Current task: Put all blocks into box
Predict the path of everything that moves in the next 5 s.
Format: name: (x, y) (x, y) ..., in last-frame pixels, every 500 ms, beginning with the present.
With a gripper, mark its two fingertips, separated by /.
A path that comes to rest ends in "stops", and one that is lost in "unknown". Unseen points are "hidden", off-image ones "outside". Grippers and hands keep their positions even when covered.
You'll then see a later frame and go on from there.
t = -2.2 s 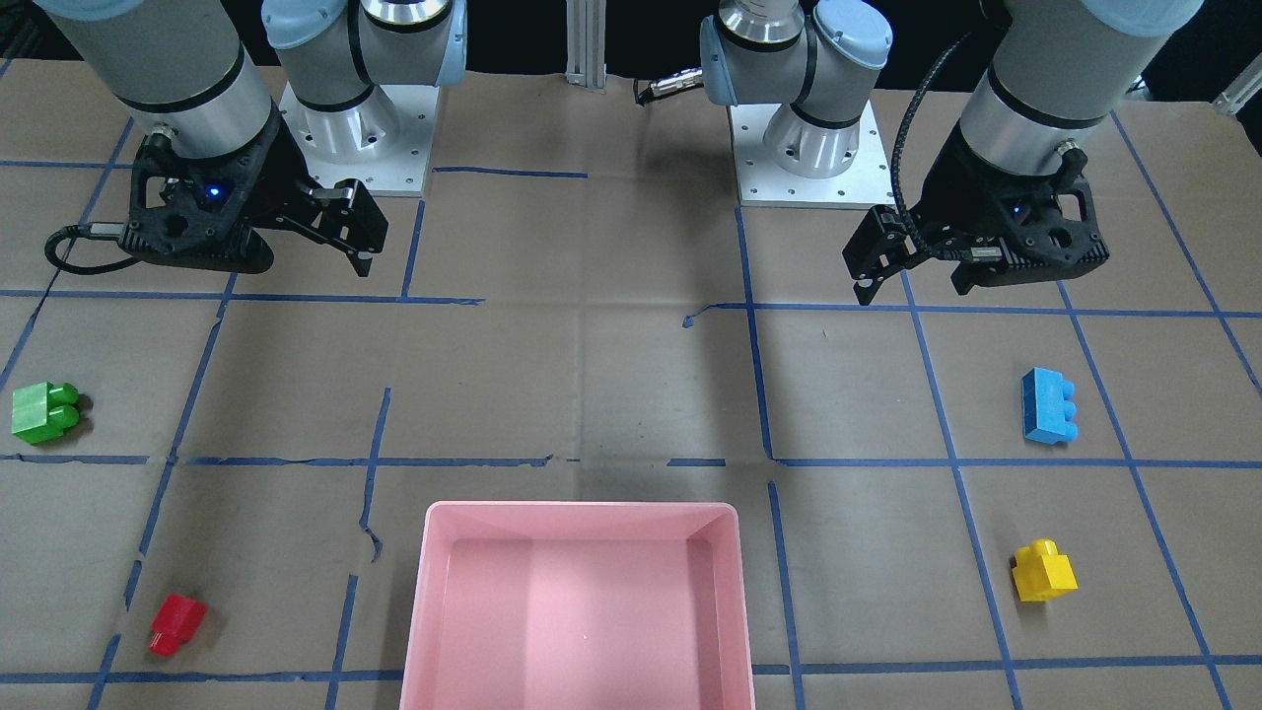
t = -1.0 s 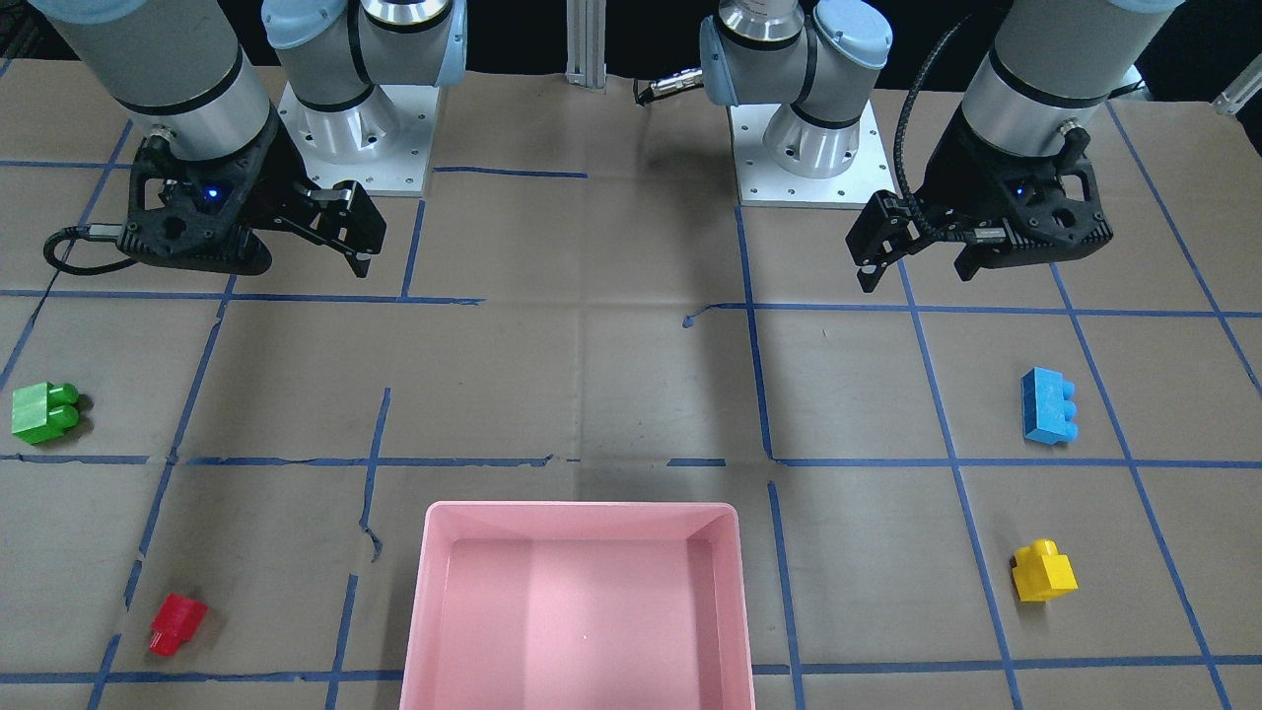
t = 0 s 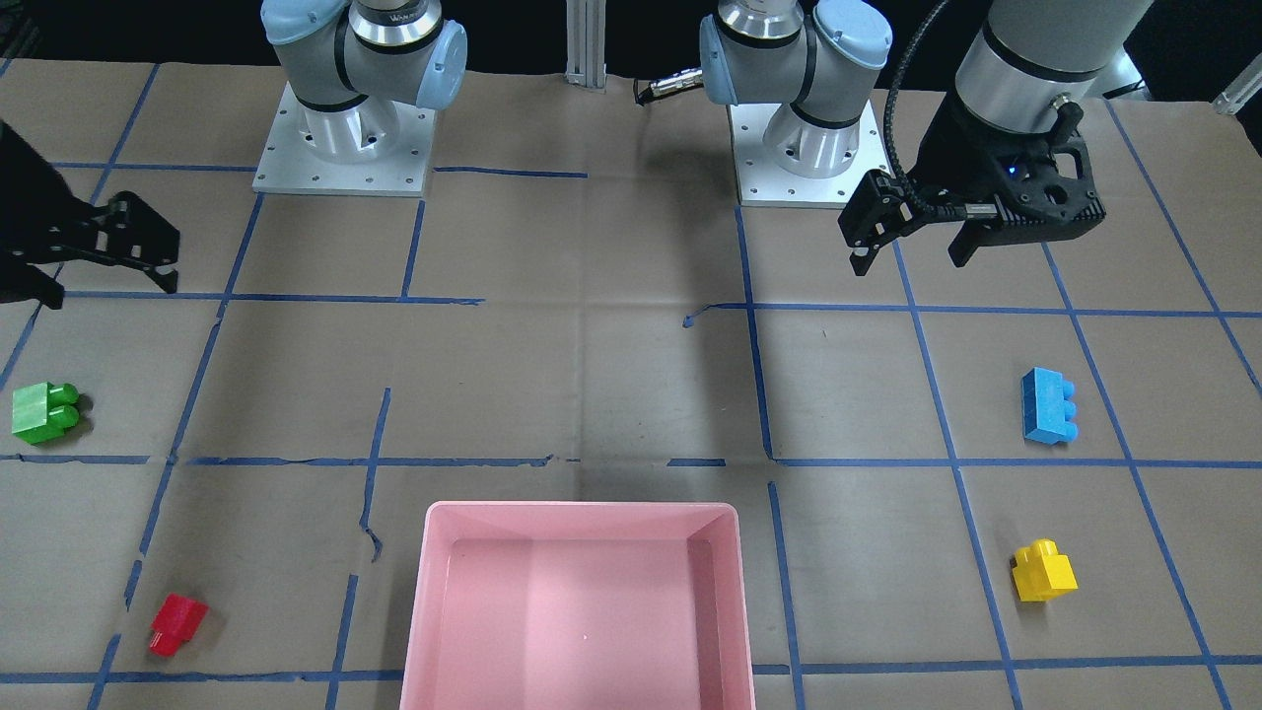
green block: (45, 412) (45, 412) (45, 412) (45, 412) (41, 413) (34, 415) (27, 417) (18, 420) (5, 423) (85, 423) (199, 422)
blue block: (1049, 406) (1049, 406) (1049, 406) (1049, 406) (1049, 406) (1049, 406) (1049, 406) (1047, 405) (1042, 403) (1018, 408) (987, 416)
robot's left gripper: (947, 262)/(857, 270) (956, 265)/(866, 273) (1033, 291)/(946, 294) (1077, 355)/(996, 341) (1089, 390)/(1015, 366) (1086, 413)/(1019, 390) (1088, 421)/(1024, 399) (1078, 422)/(1017, 401) (1055, 419)/(1022, 407) (1034, 415)/(1022, 411) (1005, 420)/(992, 416)
robot's right gripper: (176, 289)/(70, 302) (4, 309)/outside outside (50, 397)/outside (81, 397)/(8, 427) (77, 391)/(13, 418) (68, 394)/(21, 413) (16, 397)/outside outside (119, 418)/(51, 427) (312, 413)/(246, 410)

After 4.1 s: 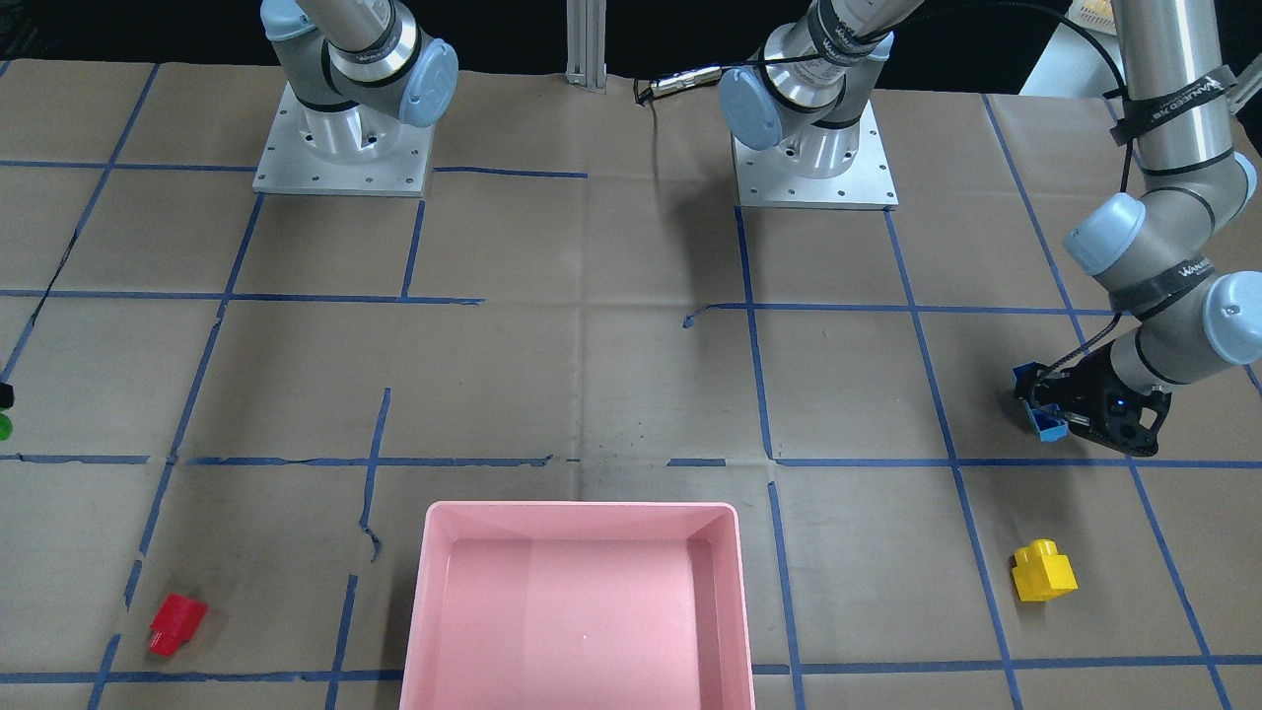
green block: (2, 424) (116, 423) (231, 421) (318, 420) (319, 421) (319, 422) (342, 439) (388, 473) (438, 512) (521, 607) (523, 605)
blue block: (1041, 402) (1010, 410) (978, 418) (925, 439) (803, 501) (664, 566) (577, 599) (564, 594) (552, 590) stops
robot's left gripper: (1047, 417)/(1028, 410) (1027, 417)/(1015, 412) (997, 422)/(984, 419) (940, 444)/(927, 443) (826, 493)/(813, 492) (699, 583)/(683, 582) (707, 583)/(637, 580) (852, 584)/(774, 592) (1035, 583)/(953, 583) (1100, 579)/(1022, 581) (1097, 577)/(1020, 575)
robot's right gripper: (14, 402)/outside (174, 422)/(106, 427) (344, 409)/(278, 404) (366, 405)/(301, 399) (367, 405)/(303, 399) (366, 405)/(302, 400) (365, 406)/(301, 400) (377, 419)/(312, 413) (483, 488)/(421, 480) (554, 574)/(498, 567) (565, 592)/(486, 582)

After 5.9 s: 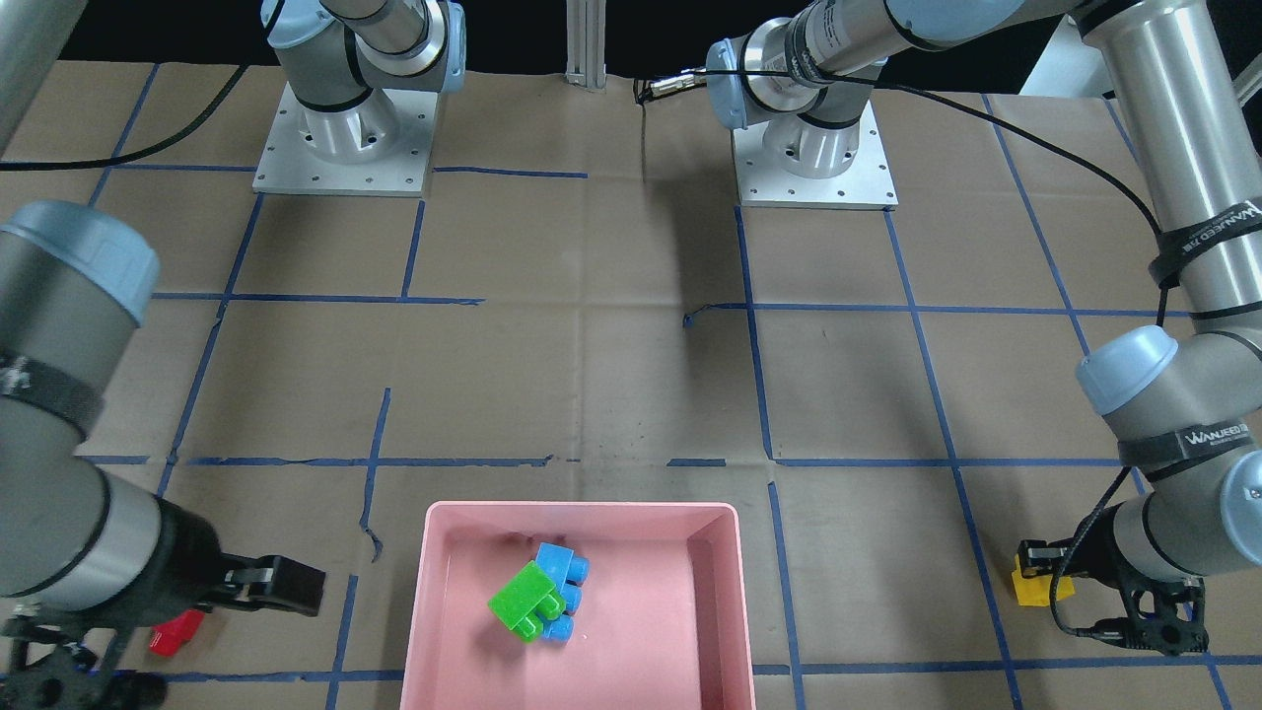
yellow block: (1041, 578) (911, 587) (780, 597) (732, 610) (690, 623) stops
red block: (177, 623) (177, 623) (177, 623) (177, 623) (177, 623) (200, 612) (226, 598) (252, 585) (341, 579) (449, 576) (558, 572)
robot's left gripper: (1051, 571)/(1023, 570) (983, 585)/(952, 582) (801, 583)/(769, 578) (699, 585)/(661, 579) (739, 559)/(650, 548) (797, 437)/(705, 430) (847, 305)/(752, 301) (871, 276)/(774, 272) stops
robot's right gripper: (319, 602)/(224, 598) (186, 616)/(99, 607) (210, 619)/(132, 609) (211, 641)/(138, 631) (203, 625)/(147, 616) (187, 611)/(158, 607) (149, 615)/(116, 610) (229, 574)/(193, 566) (496, 528)/(463, 517) (566, 545)/(513, 528) (579, 552)/(494, 534)

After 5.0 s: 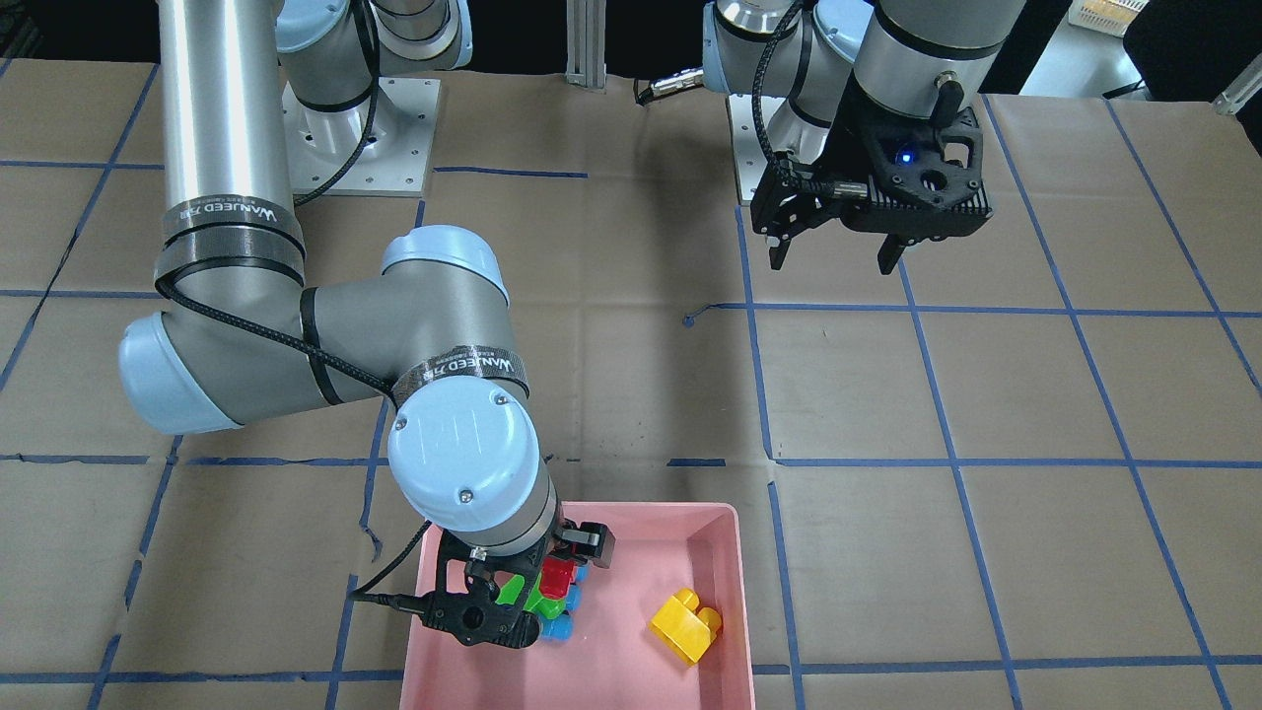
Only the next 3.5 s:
red block: (558, 572) (549, 571) (539, 571) stops
robot's right gripper: (579, 552)/(494, 534) (559, 540)/(474, 558) (539, 552)/(453, 558) (520, 545)/(431, 537) (424, 466)/(324, 458) (369, 318)/(270, 309) (361, 257)/(264, 245) (363, 254)/(265, 243)

